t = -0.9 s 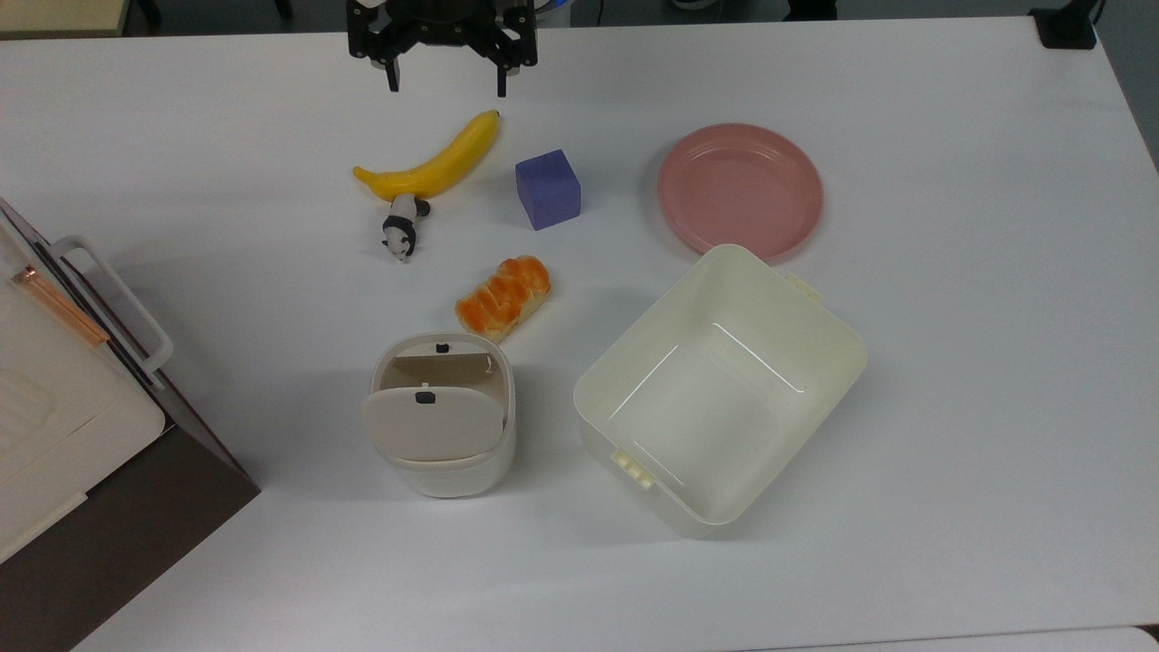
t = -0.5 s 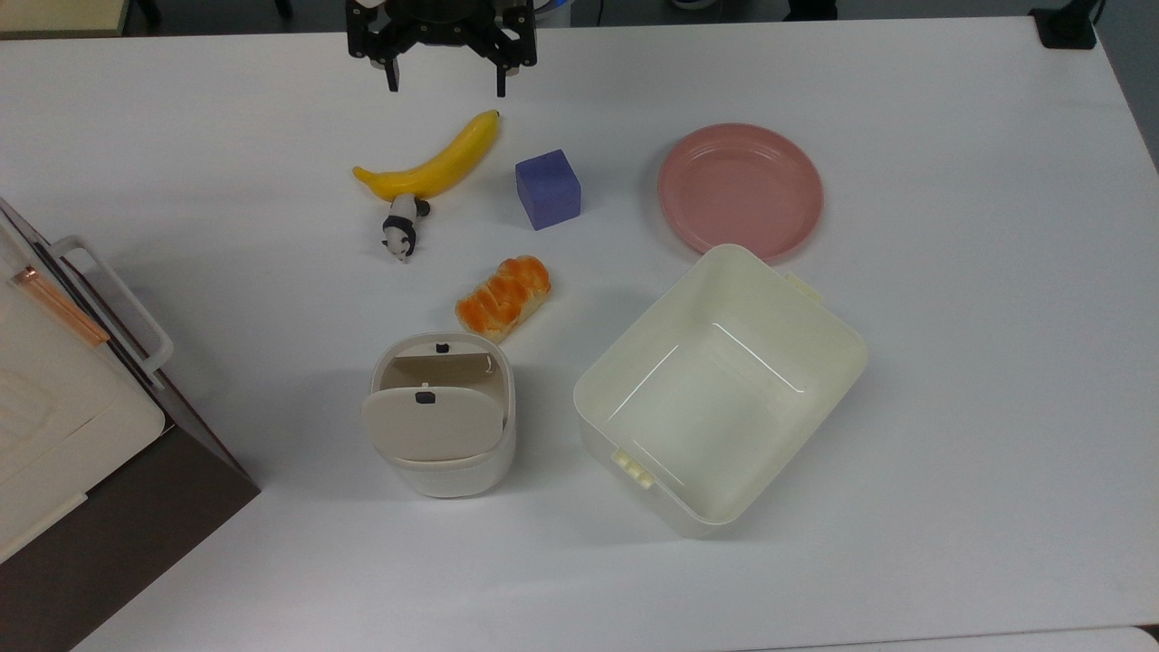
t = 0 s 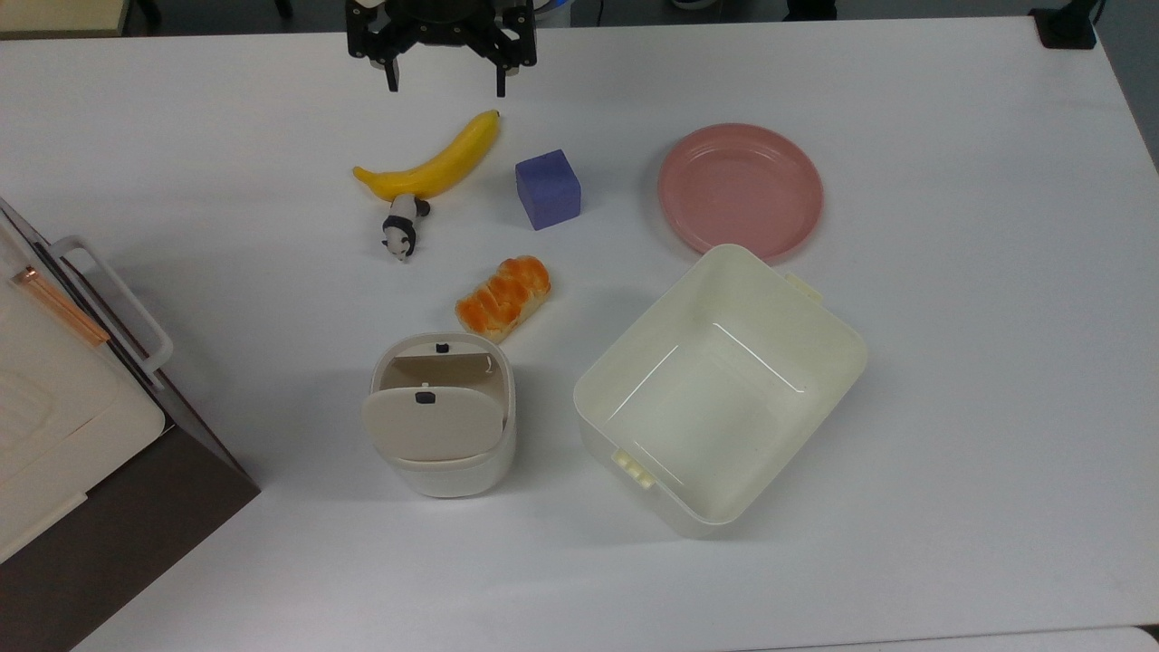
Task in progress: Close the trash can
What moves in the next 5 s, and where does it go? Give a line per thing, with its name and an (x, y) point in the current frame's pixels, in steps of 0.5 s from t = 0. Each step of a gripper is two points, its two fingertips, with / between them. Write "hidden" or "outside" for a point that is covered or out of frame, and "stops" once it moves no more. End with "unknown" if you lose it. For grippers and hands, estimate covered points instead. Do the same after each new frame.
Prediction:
gripper: (401, 88)/(498, 93) (412, 93)/(490, 97) (452, 101)/(454, 101) (452, 101)/(453, 101) (448, 141)/(449, 141) (418, 231)/(419, 231) (390, 352)/(391, 352) (396, 404)/(397, 404) (398, 407)/(399, 407) (403, 411)/(404, 411) (422, 395)/(423, 395)

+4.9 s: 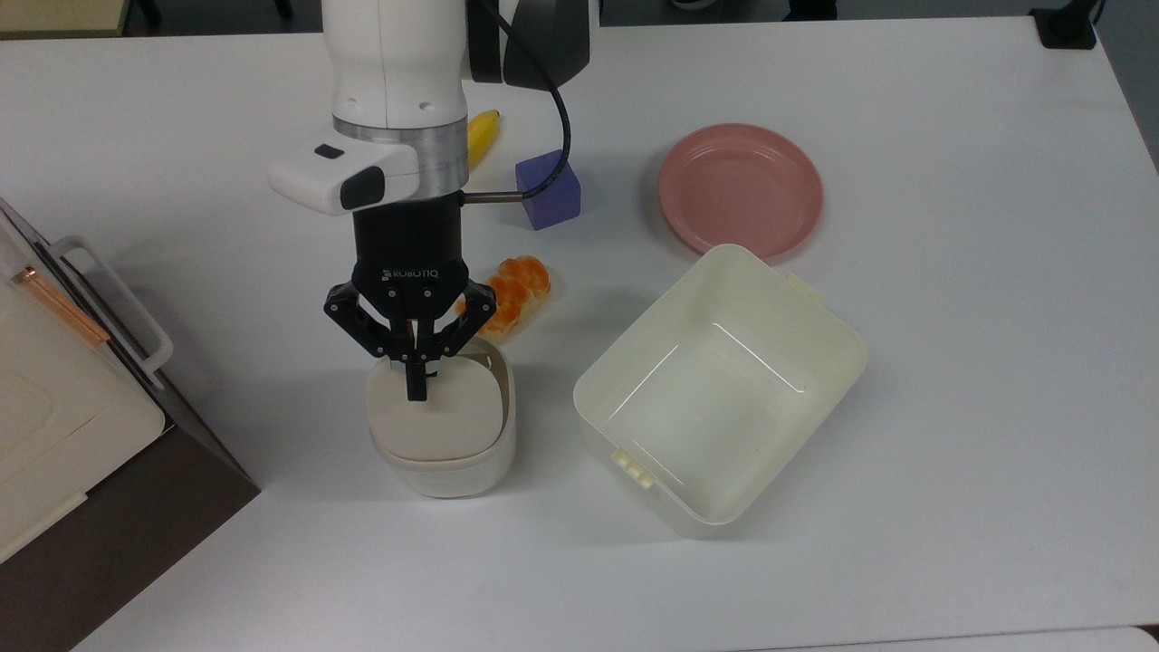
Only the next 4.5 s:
gripper: (419, 398)/(420, 398) (440, 374)/(441, 374) (462, 378)/(463, 378) (462, 377)/(463, 377) (456, 285)/(457, 285) (483, 180)/(484, 180) (474, 97)/(502, 98) (426, 81)/(508, 85) (415, 64)/(516, 69) (415, 59)/(517, 64)

